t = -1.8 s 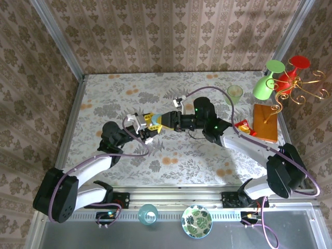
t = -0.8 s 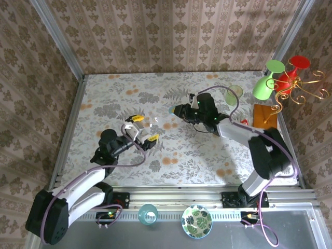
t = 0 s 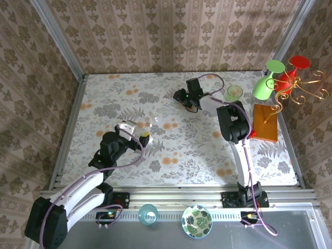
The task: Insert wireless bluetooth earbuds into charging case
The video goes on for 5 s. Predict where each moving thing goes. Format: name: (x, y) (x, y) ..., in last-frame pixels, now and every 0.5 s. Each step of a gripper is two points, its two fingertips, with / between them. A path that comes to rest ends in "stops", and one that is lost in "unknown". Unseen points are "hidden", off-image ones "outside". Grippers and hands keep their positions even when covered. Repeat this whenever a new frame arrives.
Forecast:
white charging case: (147, 140) (147, 140) (147, 140) (147, 140) hidden hidden hidden hidden (147, 124) stops
robot's left gripper: (131, 123)/(148, 131) (120, 126)/(137, 126) (115, 131)/(132, 126) (112, 139)/(128, 130) (110, 138)/(124, 127) (111, 137)/(124, 127) (112, 136)/(126, 126) (117, 131)/(132, 124) (135, 121)/(145, 121) (143, 120)/(147, 121) (147, 121)/(148, 121)
robot's right gripper: (175, 96)/(179, 99) (180, 104)/(191, 111) (172, 121)/(186, 121) (151, 131)/(165, 126) (141, 140)/(155, 132) (143, 142)/(154, 135) (142, 141)/(152, 135) (148, 142)/(156, 136) (145, 127)/(153, 120) (145, 127)/(152, 119) (145, 130)/(152, 121)

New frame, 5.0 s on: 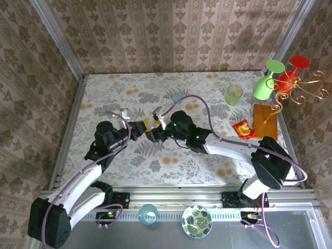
white charging case: (149, 123) (155, 126) (161, 131) (162, 132) (162, 131) (162, 128) (162, 127) (162, 128) (162, 128) (156, 128) (153, 127)
robot's left gripper: (147, 121)/(148, 121) (151, 123)/(153, 124) (163, 127)/(164, 129) (162, 126)/(162, 129) (161, 124)/(162, 130) (161, 123)/(164, 133) (165, 126)/(166, 131) (165, 128)/(166, 132) (164, 132)/(165, 136) (158, 128)/(159, 132) (154, 129)/(156, 133)
robot's right gripper: (145, 130)/(153, 121) (160, 127)/(162, 115) (163, 130)/(163, 123) (164, 130)/(164, 125) (165, 128)/(165, 126) (166, 127)/(166, 124) (166, 126)/(166, 123) (166, 125)/(167, 118) (167, 121)/(170, 111) (170, 104)/(179, 101) (158, 118)/(165, 117)

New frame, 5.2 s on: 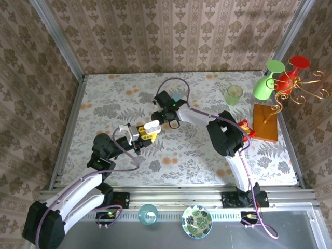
white earbud: hidden hidden hidden hidden (183, 134) (186, 133) (190, 132) (190, 133) (190, 133) (190, 133) hidden
robot's right gripper: (154, 119)/(161, 117) (154, 119)/(159, 116) (154, 119)/(157, 117) (169, 126)/(172, 125) (182, 133)/(185, 135) (188, 131)/(193, 134) (190, 128)/(197, 129) (189, 130)/(194, 130) (189, 131)/(193, 132) (189, 130)/(191, 130) (184, 128)/(186, 127)

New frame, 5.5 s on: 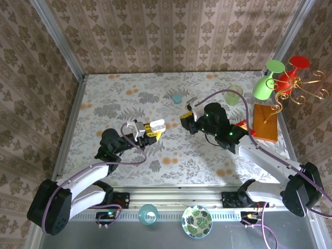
white earbud: hidden (170, 116) (167, 119) (165, 120) (165, 120) (164, 121) (163, 122) (162, 123) (161, 125) (159, 125) (157, 125)
robot's right gripper: (180, 117)/(182, 116) (170, 116)/(172, 114) (166, 120)/(168, 117) (165, 120)/(166, 118) (165, 121)/(167, 119) (165, 123)/(168, 118) (166, 120)/(173, 111) (164, 121)/(173, 111) (163, 122)/(172, 113) (175, 110)/(184, 105) (162, 119)/(170, 118)

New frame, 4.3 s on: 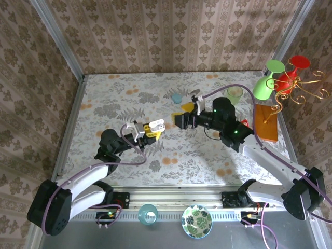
robot's right gripper: (172, 114)/(181, 106) (168, 117)/(176, 115) (152, 123)/(158, 122) (149, 124)/(152, 123) (154, 126)/(157, 126) (184, 135)/(187, 134) (185, 137)/(190, 135) (181, 136)/(186, 135) (185, 136)/(192, 135) (180, 138)/(186, 138) (179, 136)/(187, 135)

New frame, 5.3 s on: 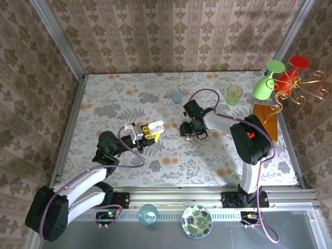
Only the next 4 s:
white charging case: (156, 127) (157, 127) (157, 127) (156, 127) (156, 127) (157, 127) (157, 126) (157, 123) (157, 120)
robot's left gripper: (158, 129)/(160, 133) (158, 128)/(160, 132) (159, 128)/(160, 132) (158, 129)/(160, 133) (158, 129)/(160, 132) (159, 129)/(160, 133) (159, 128)/(160, 131) (160, 123)/(162, 126) (160, 120)/(162, 123)
robot's right gripper: (182, 133)/(191, 132) (181, 140)/(189, 139) (181, 135)/(189, 134) (181, 135)/(189, 133) (183, 138)/(188, 136) (184, 138)/(188, 136) (182, 124)/(186, 123) (174, 110)/(177, 108) (158, 113)/(161, 111)

